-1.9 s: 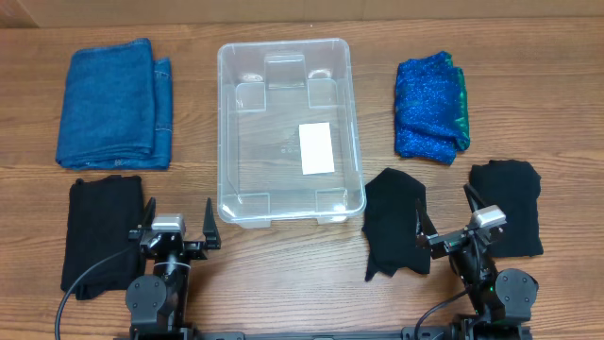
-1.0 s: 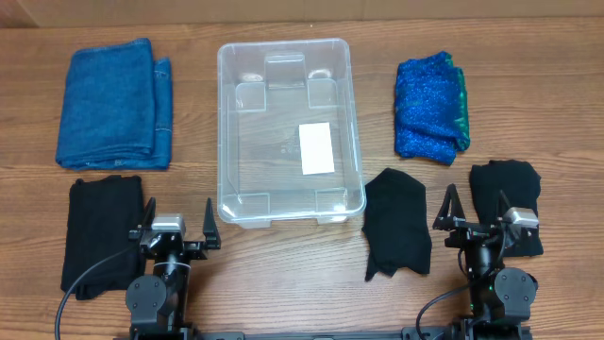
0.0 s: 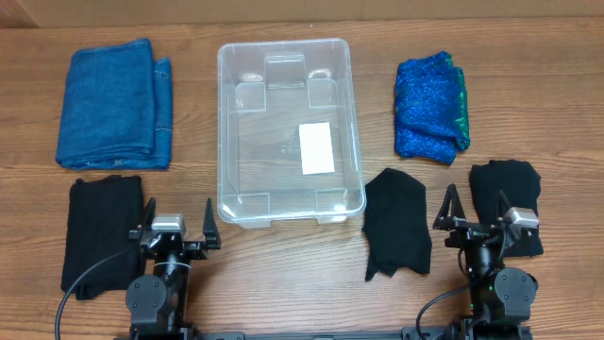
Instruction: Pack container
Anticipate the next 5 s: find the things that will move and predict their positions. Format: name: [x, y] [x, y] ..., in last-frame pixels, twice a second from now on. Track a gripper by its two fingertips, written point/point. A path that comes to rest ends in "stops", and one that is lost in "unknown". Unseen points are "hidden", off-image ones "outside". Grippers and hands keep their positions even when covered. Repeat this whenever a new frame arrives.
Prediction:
robot's right gripper: [452, 187]/[494, 196] [452, 187]/[495, 196] [439, 186]/[483, 182] [458, 157]/[513, 153] [453, 94]/[505, 97] [459, 85]/[505, 89] [454, 94]/[487, 104] [447, 101]/[477, 112] [442, 111]/[471, 123] [433, 108]/[456, 121] [431, 108]/[452, 122]

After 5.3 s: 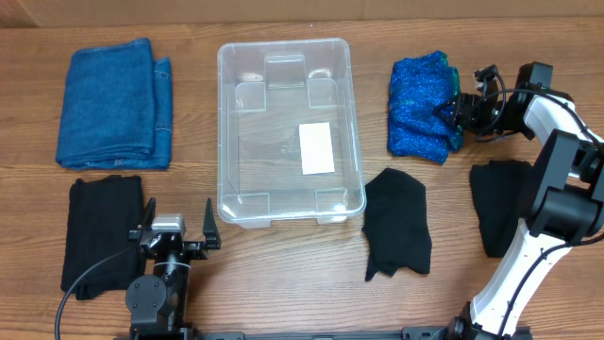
blue sequin cloth: [425, 108] [417, 109] [409, 109] [406, 105] [398, 84] [341, 74] [277, 85] [268, 93] [265, 108] [264, 118] [269, 122]
robot's right gripper: [435, 113]/[450, 122] [429, 113]/[436, 122] [429, 112]/[431, 116] [429, 98]/[429, 100] [443, 69]/[442, 70] [343, 85]/[344, 86] [282, 89]/[285, 90] [277, 97]/[279, 98] [270, 108]/[272, 108] [263, 110]/[278, 115] [265, 102]/[298, 106]

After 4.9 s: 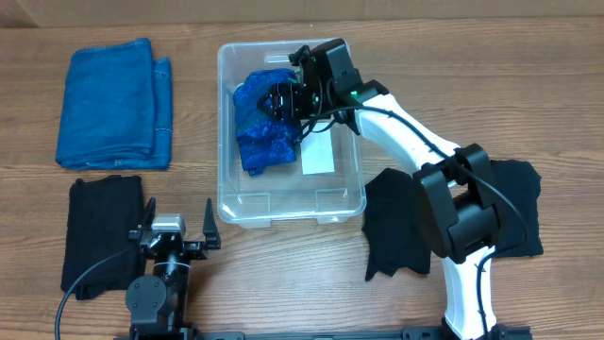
folded black cloth: [506, 207] [506, 207] [506, 207] [506, 207] [506, 207] [506, 207] [506, 206] [505, 205] [493, 163] stops
robot's right gripper: [263, 106]/[294, 110] [281, 74]/[322, 78] [331, 76]/[378, 76] [469, 88]/[525, 112] [530, 113]/[563, 156] [536, 178]/[538, 198] [508, 216]/[508, 216] [501, 209]/[501, 210] [488, 141]/[487, 155] [494, 95]/[521, 132] [505, 145]/[549, 168]

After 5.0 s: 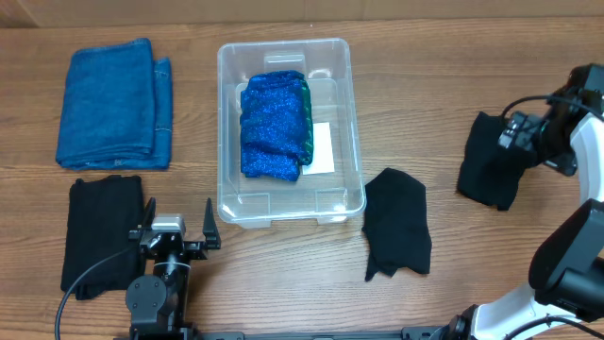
folded black cloth: [495, 161] [495, 161] [495, 161] [494, 161] [492, 161] [486, 158] [479, 154] [473, 141] [466, 103] [424, 68] [324, 91]
robot's right gripper: [505, 145]/[549, 168] [494, 146]/[539, 160] [491, 155]/[534, 169] [495, 164]/[536, 181] [484, 163]/[521, 180] [477, 158]/[500, 171] [483, 154]/[492, 163] [477, 142]/[478, 145] [486, 101]/[485, 103] [419, 63]/[420, 65] [317, 98]/[320, 98]

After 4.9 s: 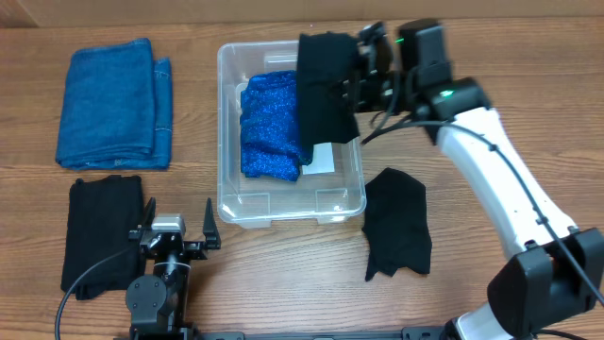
folded black cloth: [327, 89] [308, 101] [309, 109] [315, 108] [320, 113] [320, 114] [314, 120] stops
robot's right gripper: [328, 96]/[330, 96] [309, 106]/[311, 107] [305, 109]/[325, 111] [309, 93]/[342, 95] [316, 86]/[342, 87] [316, 111]/[321, 111] [301, 125]/[308, 125] [306, 107]/[329, 105] [376, 94]/[410, 102] [443, 125]/[452, 130] [429, 181]/[429, 181]

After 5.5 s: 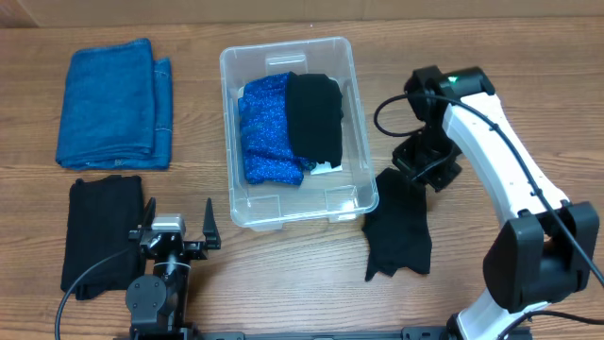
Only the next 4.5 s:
irregular black cloth: [396, 224] [396, 224] [396, 223] [399, 213] [420, 191] [437, 174] stops
robot's right gripper: [419, 198]/[419, 198] [410, 221]/[410, 221] [398, 225]/[400, 227] [405, 201]/[406, 203] [437, 173]/[438, 175] [486, 132]/[487, 138] [466, 146]/[469, 151] [446, 166]/[450, 170] [440, 204]/[441, 205] [431, 164]/[457, 186]

